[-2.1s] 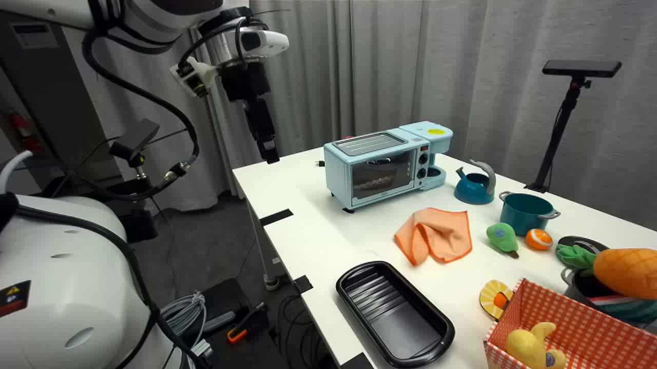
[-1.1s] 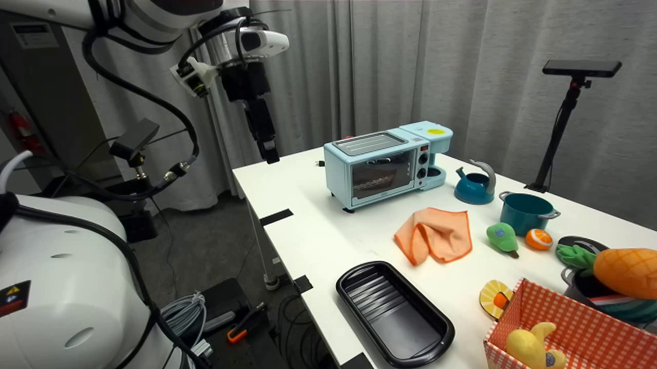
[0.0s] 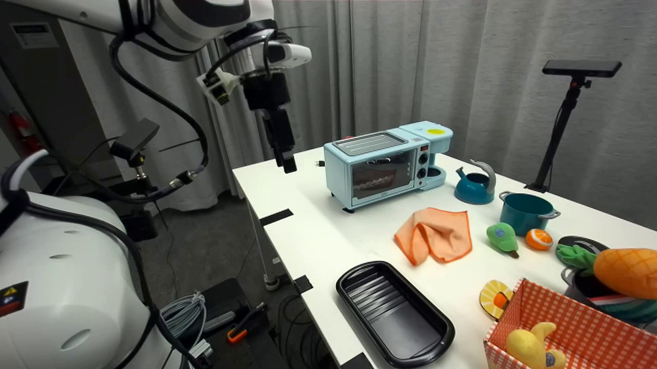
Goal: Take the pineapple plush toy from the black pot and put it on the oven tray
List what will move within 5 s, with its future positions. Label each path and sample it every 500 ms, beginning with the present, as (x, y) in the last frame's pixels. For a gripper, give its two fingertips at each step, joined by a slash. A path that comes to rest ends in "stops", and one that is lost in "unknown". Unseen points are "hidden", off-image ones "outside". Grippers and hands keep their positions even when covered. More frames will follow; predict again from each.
gripper: (292, 170)/(284, 164) (360, 186)/(345, 179) (431, 208)/(409, 197) (502, 224)/(474, 210) (572, 237)/(537, 220) (583, 237)/(548, 220) (583, 243)/(549, 226) (598, 258)/(567, 240) (624, 269)/(596, 250) (634, 273)/(610, 254) (629, 271)/(620, 263)

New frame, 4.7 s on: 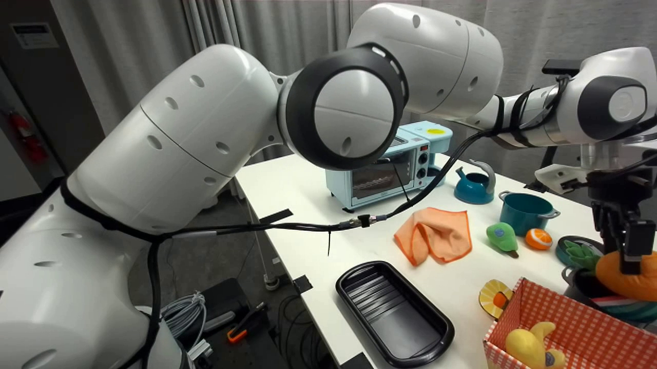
pineapple plush toy: (624, 272) (623, 268) (614, 248) (581, 221) (548, 194) (501, 190) (453, 206) (419, 237) (391, 273) (385, 276) (388, 292)
gripper: (632, 274)/(615, 260) (627, 268)/(623, 264) (620, 245)/(615, 241) (594, 206)/(588, 202) (564, 185)/(557, 181) (513, 186)/(507, 182) (463, 202)/(457, 198) (415, 234)/(410, 231) (388, 277)/(383, 273) (387, 273)/(383, 269) (402, 277)/(387, 262)

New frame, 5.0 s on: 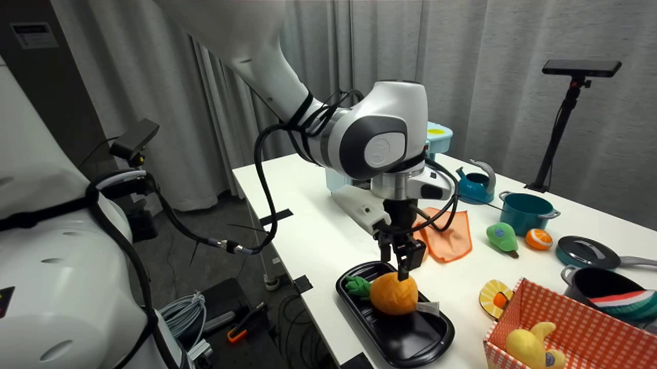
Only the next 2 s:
gripper: (402, 277)/(387, 262) (438, 267)/(411, 242) (472, 254)/(441, 229) (491, 246)/(459, 219) (493, 246)/(461, 220)

